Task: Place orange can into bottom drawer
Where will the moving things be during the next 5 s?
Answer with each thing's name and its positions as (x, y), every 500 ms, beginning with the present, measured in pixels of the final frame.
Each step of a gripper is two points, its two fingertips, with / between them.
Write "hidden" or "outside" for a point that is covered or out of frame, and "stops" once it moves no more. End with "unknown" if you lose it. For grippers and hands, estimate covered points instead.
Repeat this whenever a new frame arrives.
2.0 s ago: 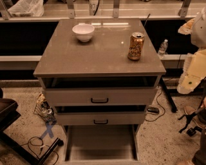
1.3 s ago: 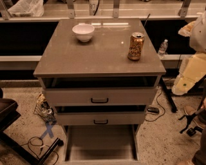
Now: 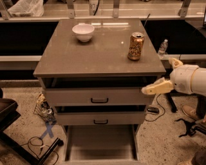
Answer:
orange soda can: (136, 46) (136, 46) (136, 46) (136, 46) (136, 46) (136, 45) (139, 43) (138, 44) (138, 41) (141, 41) (148, 48)
robot gripper: (143, 91)/(170, 59) (141, 83)/(171, 55) (140, 75)/(171, 50) (137, 66)/(169, 44) (131, 52)/(162, 35) (129, 44)/(149, 35) (131, 40)/(145, 35) (130, 41)/(143, 35) (130, 39)/(143, 33) (133, 39)/(146, 33) (140, 46)/(154, 39)

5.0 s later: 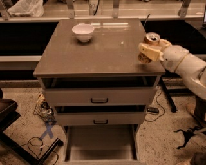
orange soda can: (148, 48) (162, 72) (166, 86) (164, 95) (154, 103) (141, 124) (133, 134) (126, 135) (109, 138) (99, 142) (94, 142)
robot gripper: (140, 46)/(154, 39) (153, 71)/(168, 62) (158, 86)/(173, 76) (156, 95)/(170, 85) (147, 103)/(160, 94) (134, 126)/(145, 115) (126, 138)/(132, 124) (119, 139)/(125, 126) (103, 142)/(108, 130) (93, 145)/(98, 134) (89, 146)/(94, 135)

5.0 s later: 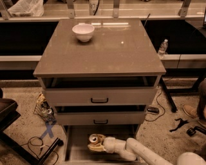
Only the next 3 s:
orange soda can: (94, 142) (91, 141) (89, 142) (87, 142) (86, 142) stops
robot gripper: (89, 146)/(94, 135) (86, 144)/(90, 134) (84, 146)/(88, 135) (83, 146)/(86, 136) (81, 147)/(85, 136) stops

